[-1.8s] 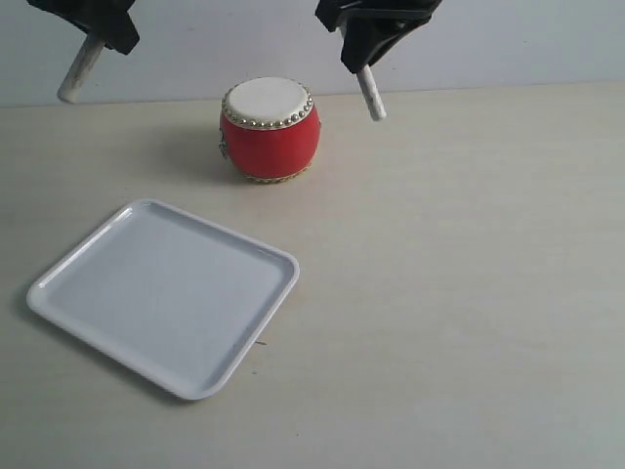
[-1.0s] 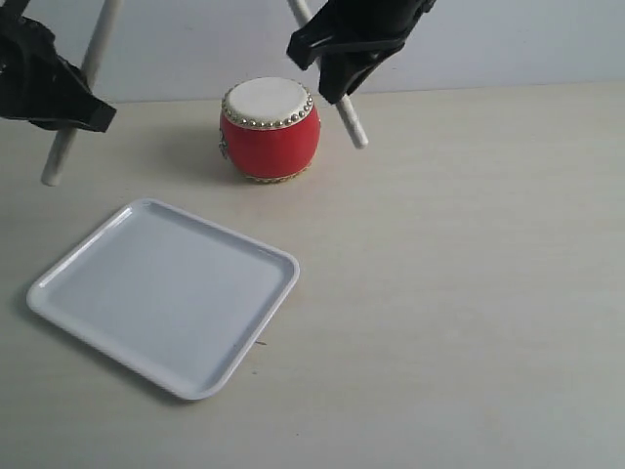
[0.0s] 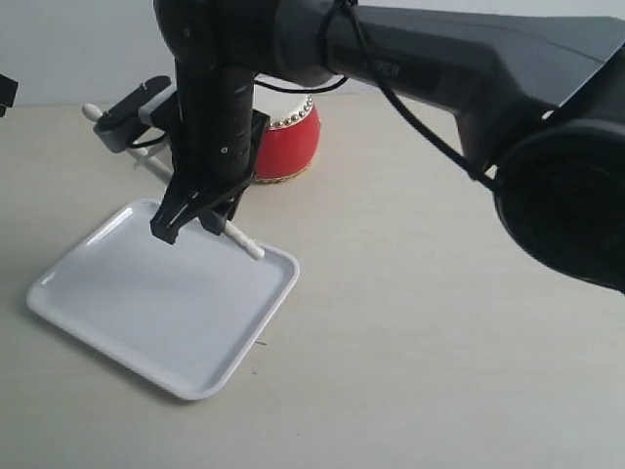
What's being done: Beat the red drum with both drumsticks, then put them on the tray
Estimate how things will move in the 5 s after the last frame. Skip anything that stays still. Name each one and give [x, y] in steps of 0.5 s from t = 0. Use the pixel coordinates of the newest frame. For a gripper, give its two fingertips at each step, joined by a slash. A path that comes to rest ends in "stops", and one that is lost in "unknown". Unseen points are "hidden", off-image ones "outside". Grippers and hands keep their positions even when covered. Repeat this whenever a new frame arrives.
white wooden drumstick: [175, 183] [192, 227] [198, 248] [204, 251] [209, 254] [213, 254] [216, 250] stops
white wooden drumstick: hidden hidden hidden hidden hidden [12, 103] [39, 166] [44, 222] [67, 251] [102, 262] [137, 273]
robot's left gripper: outside/[2, 106] outside/[2, 105] outside/[2, 105] outside/[2, 105] outside/[2, 105] [38, 144]/[53, 145] [62, 212]/[77, 208] [83, 239]/[100, 230] [69, 302]/[86, 291] [133, 296]/[148, 285] [157, 302]/[171, 292]
robot's right gripper: [213, 231]/[222, 220] [226, 268]/[235, 257] [230, 279]/[239, 268] [233, 285]/[241, 274] [221, 294]/[249, 260] [213, 233]/[243, 199] [247, 157]/[279, 128] [244, 143]/[282, 118] [238, 72]/[283, 47] [238, 71]/[283, 46] [229, 73]/[275, 50]

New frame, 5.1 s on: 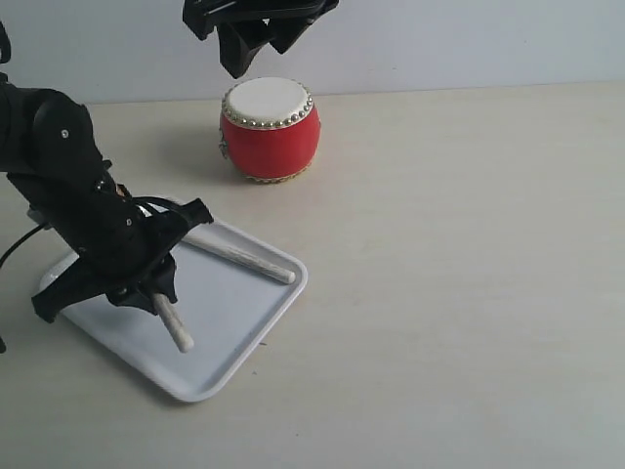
white wooden drumstick: [144, 276] [162, 300] stops
robot's left gripper: [155, 312]/[171, 301] [162, 321]/[181, 309] [137, 217]/[158, 213] [106, 128]/[107, 128] [32, 69]/[33, 69] [17, 74]/[18, 74] [21, 94]/[22, 94] [21, 94]/[22, 94] outside outside outside
robot's right gripper: [229, 73]/[275, 50] [222, 74]/[269, 51] [236, 71]/[268, 51] [275, 54]/[275, 53] [272, 24]/[273, 23] [322, 63]/[322, 62] [366, 23]/[366, 23] stops

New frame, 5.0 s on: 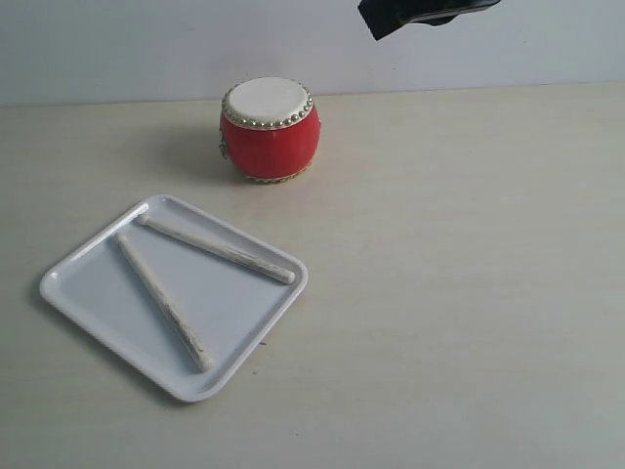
robot's right gripper: [364, 19]/[365, 19] [364, 19]/[365, 19] [364, 19]/[365, 19] [364, 19]/[365, 19] [364, 19]/[365, 19] [364, 19]/[365, 19] [372, 4]/[372, 4] [462, 49]/[463, 49] [511, 34]/[511, 34] outside outside

